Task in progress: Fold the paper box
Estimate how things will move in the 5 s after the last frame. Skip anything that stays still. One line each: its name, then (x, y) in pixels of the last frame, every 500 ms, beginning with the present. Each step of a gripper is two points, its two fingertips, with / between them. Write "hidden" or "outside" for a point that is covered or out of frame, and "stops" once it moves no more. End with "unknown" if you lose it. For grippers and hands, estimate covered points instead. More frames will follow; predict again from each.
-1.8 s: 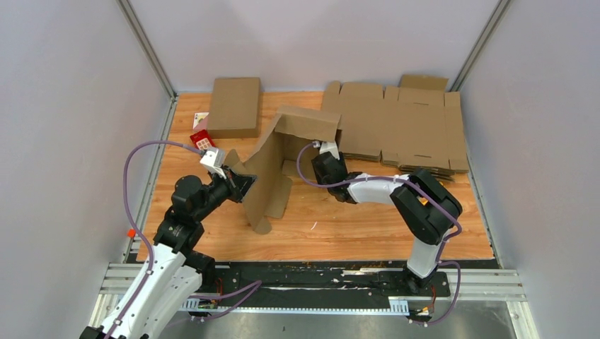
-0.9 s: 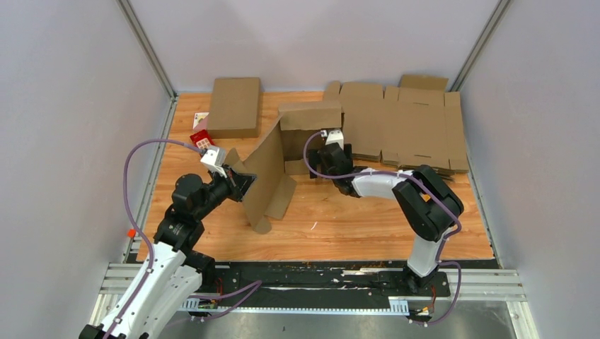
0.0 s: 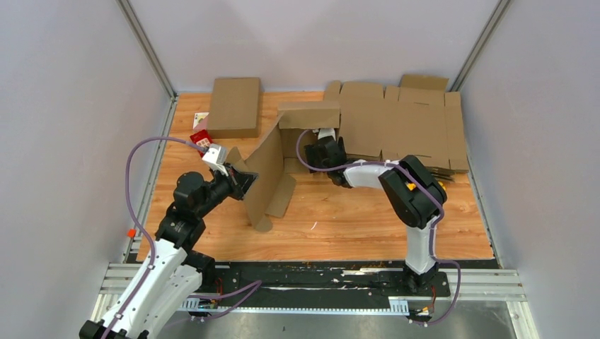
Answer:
robot's right gripper: (313, 162)/(334, 157) (309, 165)/(328, 161) (310, 169)/(330, 166) (309, 164)/(333, 159) (306, 163)/(330, 157) (316, 169)/(341, 164) (315, 181)/(340, 175) (306, 184)/(327, 177) (311, 184)/(323, 180) (312, 170)/(313, 170) (306, 167)/(306, 167)

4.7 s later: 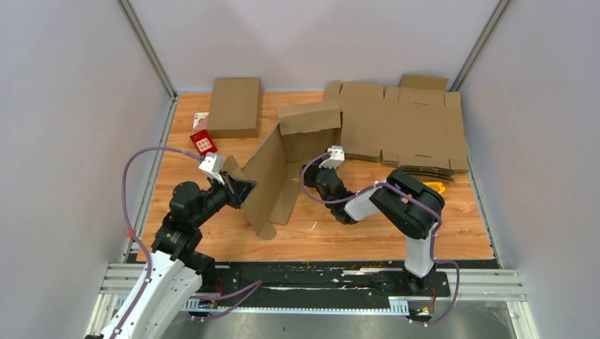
brown cardboard box: (283, 163) (283, 163) (283, 163) (283, 163) (283, 163) (283, 162) (286, 165) (299, 174) (303, 185) (299, 191) (299, 193)
robot's left gripper: (256, 182)/(256, 182) (256, 183)/(256, 183) (256, 183)/(256, 183) (256, 183)/(256, 183) (256, 183)/(256, 183) (255, 180)/(255, 180) (257, 173)/(257, 173) (254, 172)/(260, 172) (237, 174)/(259, 175) (234, 193)/(255, 195) (240, 202)/(259, 202)
robot's right gripper: (306, 165)/(307, 165) (305, 163)/(306, 163) (305, 162)/(305, 162) (312, 154)/(312, 154) (316, 160)/(317, 161) (297, 170)/(302, 170) (326, 158)/(352, 151) (342, 166)/(369, 165) (348, 169)/(375, 172) (351, 180)/(370, 182) (353, 193)/(365, 195)

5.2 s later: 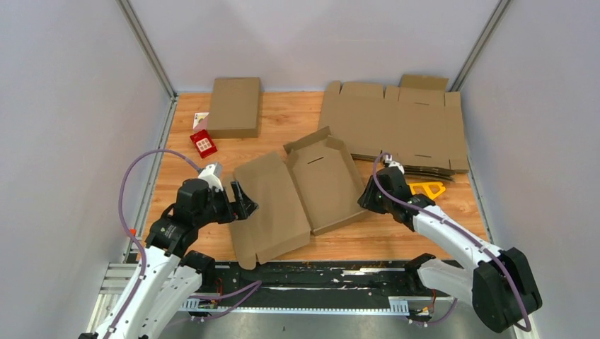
brown cardboard box: (299, 194) (304, 177) (311, 139) (330, 147) (330, 147) (331, 147) (329, 155) (322, 172) stops
robot's left gripper: (236, 209)/(257, 205) (232, 205)/(253, 200) (240, 199)/(257, 195) (251, 195)/(262, 187) (254, 197)/(267, 189) (247, 196)/(263, 189) (232, 197)/(251, 191) (235, 200)/(255, 195) (246, 214)/(261, 204) (267, 211)/(286, 202) (278, 209)/(298, 198)
robot's right gripper: (359, 201)/(366, 203) (362, 198)/(366, 199) (368, 176)/(372, 179) (343, 178)/(360, 192) (332, 182)/(354, 178) (322, 197)/(331, 191) (293, 188)/(299, 185) (307, 169)/(330, 166) (350, 179)/(374, 179) (357, 174)/(382, 176) (365, 172)/(390, 175)

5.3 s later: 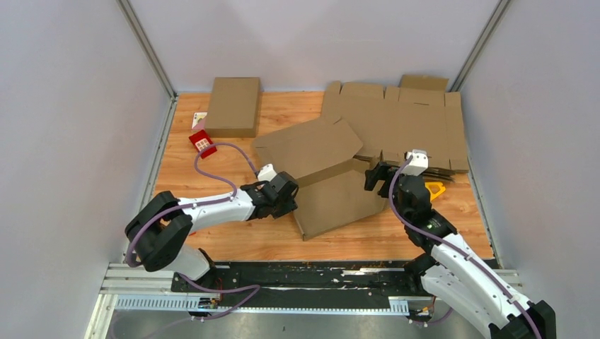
brown cardboard box: (321, 174) (309, 166) (291, 157) (294, 182) (295, 193) (294, 192) stops
robot's left gripper: (287, 209)/(295, 205) (274, 187)/(274, 187) (243, 190)/(243, 190) (245, 212)/(245, 212) (248, 211)/(248, 211) (249, 211)/(249, 211) (249, 213)/(249, 213) (251, 214)/(251, 214) stops
robot's right gripper: (367, 171)/(392, 175) (368, 171)/(393, 175) (369, 171)/(393, 175) (348, 186)/(371, 186) (343, 198)/(361, 197) (350, 210)/(351, 210) (342, 203)/(343, 203) (331, 202)/(333, 202) (318, 204)/(329, 204) (318, 208)/(337, 205) (323, 209)/(337, 208)

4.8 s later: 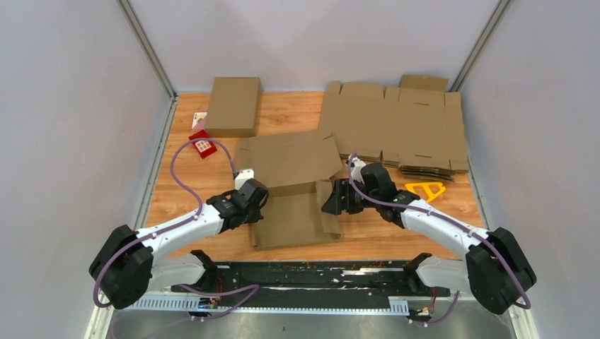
robot's left gripper: (255, 213)/(255, 213) (255, 213)/(255, 213) (255, 214)/(255, 214) (259, 213)/(259, 213) (250, 213)/(262, 212) (240, 196)/(259, 192) (234, 170)/(253, 163) (246, 165)/(252, 163) (250, 156)/(250, 156) (244, 163)/(244, 163) (247, 158)/(247, 158)
robot's right gripper: (322, 209)/(335, 207) (322, 216)/(340, 212) (334, 213)/(348, 208) (339, 207)/(341, 207) (334, 208)/(348, 203) (326, 200)/(351, 192) (336, 155)/(360, 157) (330, 148)/(339, 149) (326, 143)/(327, 143) (324, 141)/(346, 136) (330, 187)/(353, 181)

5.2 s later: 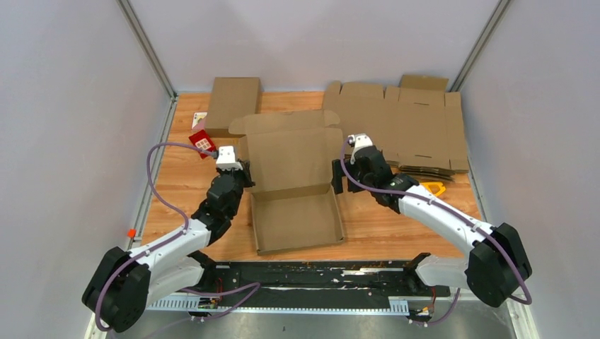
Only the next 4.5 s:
brown cardboard box: (292, 180) (297, 184) (297, 183) (301, 181) (304, 166) (305, 161) (305, 161) (293, 147) (290, 159) (290, 161)
robot's left gripper: (248, 160)/(248, 160) (253, 163)/(253, 163) (253, 161)/(253, 161) (248, 162)/(256, 162) (233, 139)/(252, 139) (234, 140)/(255, 141) (253, 136)/(253, 136) (247, 124)/(247, 124) (245, 142)/(245, 142) (244, 141)/(244, 141)
robot's right gripper: (334, 182)/(358, 176) (328, 134)/(349, 131) (334, 144)/(354, 140) (340, 140)/(341, 140) (347, 127)/(348, 126) (347, 127)/(348, 127) (347, 126)/(347, 126) (336, 119)/(337, 119) (327, 128)/(329, 128) (327, 132)/(328, 132)

